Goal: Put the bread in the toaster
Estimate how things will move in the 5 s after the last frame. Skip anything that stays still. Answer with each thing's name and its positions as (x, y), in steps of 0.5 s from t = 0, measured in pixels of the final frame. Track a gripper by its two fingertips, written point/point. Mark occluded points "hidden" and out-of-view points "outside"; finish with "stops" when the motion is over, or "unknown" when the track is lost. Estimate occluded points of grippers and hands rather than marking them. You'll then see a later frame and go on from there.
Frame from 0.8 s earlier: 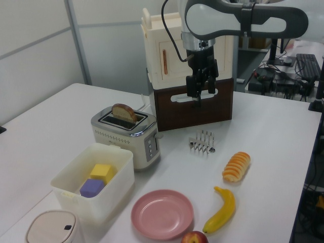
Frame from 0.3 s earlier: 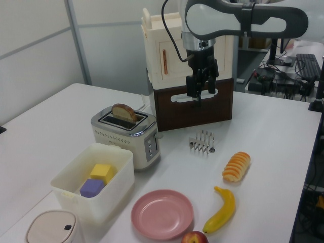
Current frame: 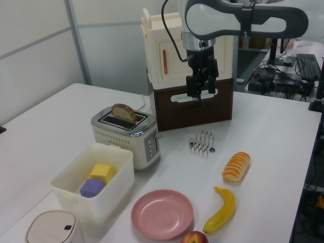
gripper: (212, 93)/(199, 106) (209, 95)/(197, 108) (196, 96)/(183, 108) (194, 98)/(181, 111) (194, 99)/(181, 112) (197, 105)/(185, 117) (199, 113)/(187, 125) (200, 122)/(189, 134) (200, 121)/(191, 133) (175, 110)/(161, 121) (153, 102)/(138, 112)

